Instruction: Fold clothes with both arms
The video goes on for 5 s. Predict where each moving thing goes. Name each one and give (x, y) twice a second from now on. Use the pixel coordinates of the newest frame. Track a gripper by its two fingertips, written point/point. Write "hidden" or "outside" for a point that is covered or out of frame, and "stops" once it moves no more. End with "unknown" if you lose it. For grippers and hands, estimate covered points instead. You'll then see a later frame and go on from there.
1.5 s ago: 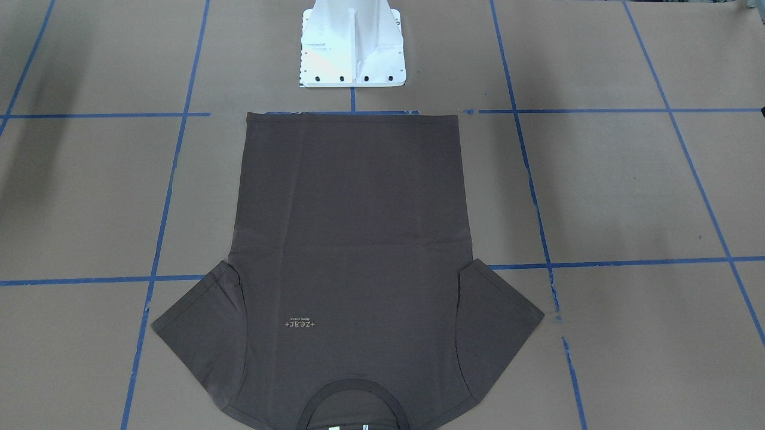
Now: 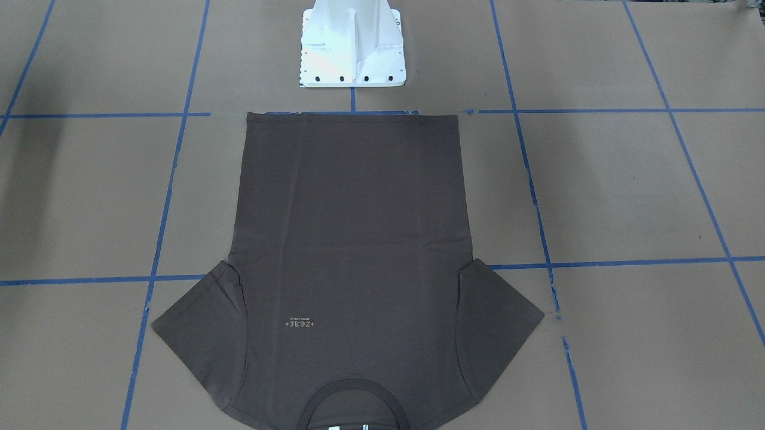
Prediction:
robot's right gripper: outside outside (91, 294)/(42, 303) (164, 320)/(132, 324) (175, 323)/(147, 326) (177, 323)/(149, 326) (173, 325)/(153, 327) (173, 331)/(172, 331) (206, 339)/(205, 339) (255, 329)/(254, 329) (268, 326)/(265, 326)

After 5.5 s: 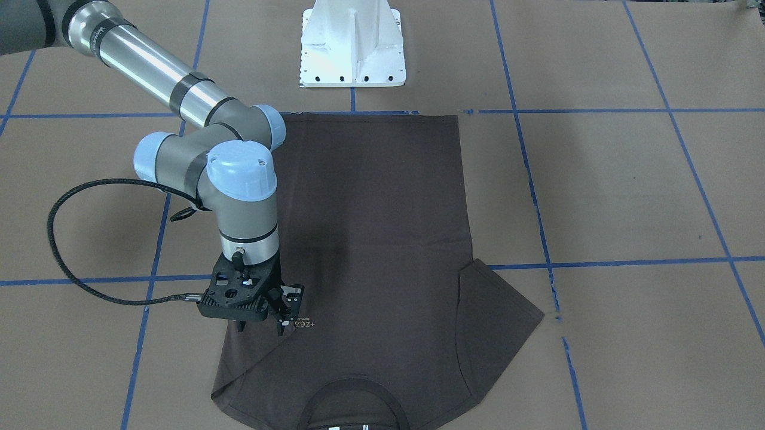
robot's left gripper: outside (761, 211)/(700, 185) (681, 263)/(627, 241) (620, 295)/(579, 290) (577, 321)/(550, 320) (560, 320)/(538, 319) (550, 316)/(529, 315) (548, 317)/(529, 316) (541, 318)/(532, 318) (533, 318)/(532, 318) (541, 318)/(526, 317)
robot's right gripper: (278, 331)/(244, 328) (181, 332)/(118, 340) (10, 313)/outside outside outside stops

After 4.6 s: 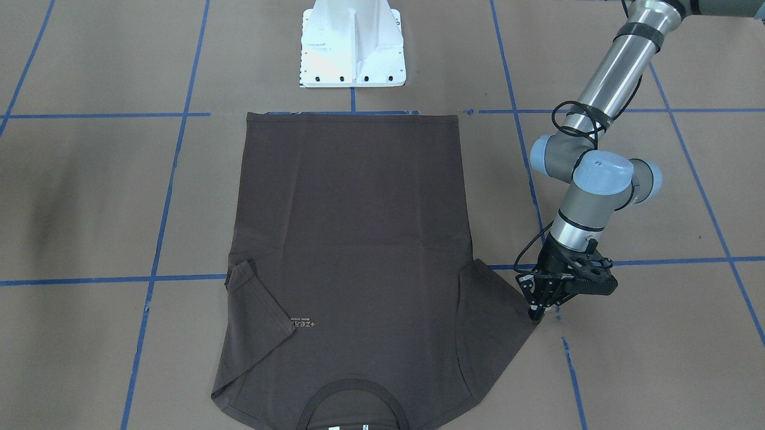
robot's left gripper: (533, 318)/(532, 318) (543, 318)/(526, 317) (546, 318)/(527, 317) (545, 319)/(527, 317) (535, 319)/(530, 319) (510, 324)/(509, 324) (457, 315)/(456, 315) (458, 307)/(434, 308) (461, 260)/(414, 250) (461, 201)/(418, 184) (459, 144)/(421, 130)
robot's right gripper: outside outside outside outside outside outside outside outside (43, 257)/outside (153, 184)/(107, 183) (211, 124)/(172, 121)

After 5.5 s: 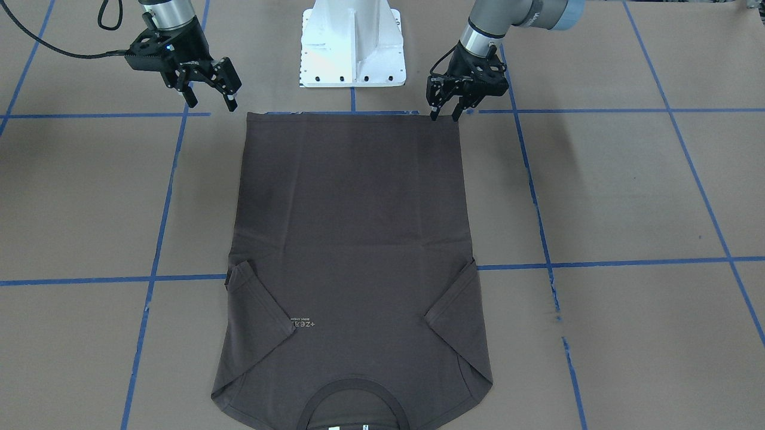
robot's left gripper: (454, 121)/(431, 120) (456, 117)/(436, 117) (459, 118)/(439, 119) (459, 120)/(441, 121) (459, 121)/(442, 122) (458, 122)/(443, 123) (456, 123)/(443, 124) (448, 122)/(448, 122) (444, 119)/(443, 119) (440, 115)/(439, 115) (438, 113)/(437, 114)
robot's right gripper: (233, 110)/(197, 107) (235, 109)/(198, 106) (235, 109)/(199, 106) (235, 109)/(199, 106) (235, 109)/(199, 106) (235, 109)/(199, 106) (235, 109)/(199, 106) (236, 108)/(200, 105) (246, 108)/(223, 104) (264, 112)/(242, 105) (265, 117)/(241, 109)

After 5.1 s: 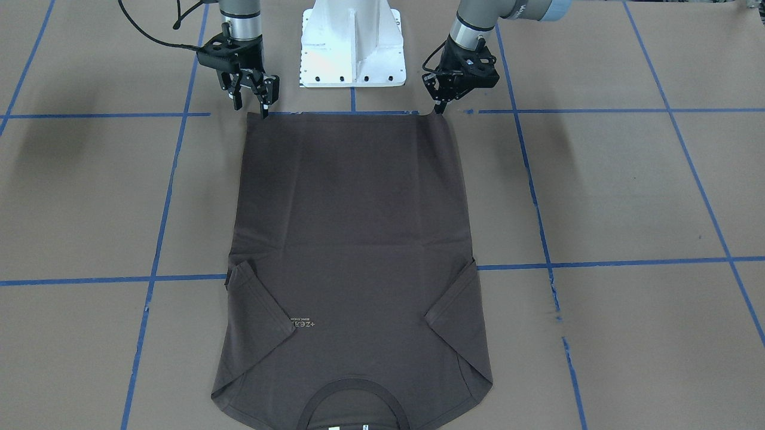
dark brown T-shirt: (353, 277) (353, 277) (353, 277) (353, 271) (355, 260) (355, 242) (354, 223) (355, 226) (357, 240) (360, 254) (360, 256)
robot's left gripper: (438, 113)/(437, 113) (437, 113)/(437, 113) (437, 112)/(436, 112) (437, 111)/(436, 111) (436, 89)/(435, 89) (439, 19)/(438, 19) (456, 68)/(455, 68) (480, 172)/(479, 172) (486, 241)/(486, 241) (484, 275)/(483, 275) (487, 280)/(486, 280)
robot's right gripper: (265, 118)/(241, 111) (263, 122)/(239, 115) (259, 124)/(242, 118) (252, 122)/(251, 122) (248, 100)/(247, 100) (223, 34)/(222, 34) (215, 57)/(213, 57) (228, 171)/(227, 171) (234, 260)/(233, 259) (232, 283)/(230, 283) (228, 288)/(227, 287)

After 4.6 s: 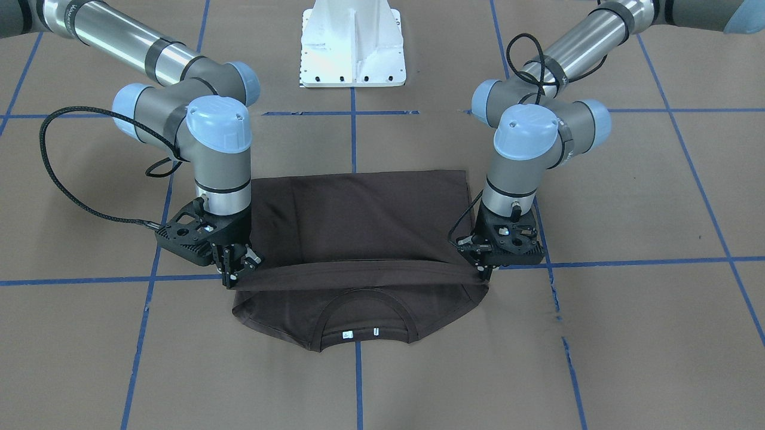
dark brown T-shirt: (360, 256) (360, 256) (360, 256) (360, 256) (360, 256) (360, 256) (381, 261) (401, 266) (431, 287) (455, 307) (459, 308)
robot's left gripper: (484, 277)/(484, 277) (487, 280)/(487, 280) (515, 268)/(485, 263) (529, 208)/(487, 199) (482, 181)/(462, 179) (465, 174)/(449, 174) (458, 174)/(457, 174) (502, 208)/(502, 208) (561, 308)/(560, 308) (601, 372)/(600, 372) (612, 342)/(570, 335)
robot's right gripper: (231, 284)/(230, 283) (228, 288)/(227, 287) (239, 290)/(212, 281) (240, 280)/(193, 270) (239, 280)/(192, 270) (239, 280)/(192, 270) (238, 280)/(191, 270) (238, 280)/(191, 270) (241, 279)/(193, 268) (253, 270)/(207, 260) (305, 271)/(264, 259)

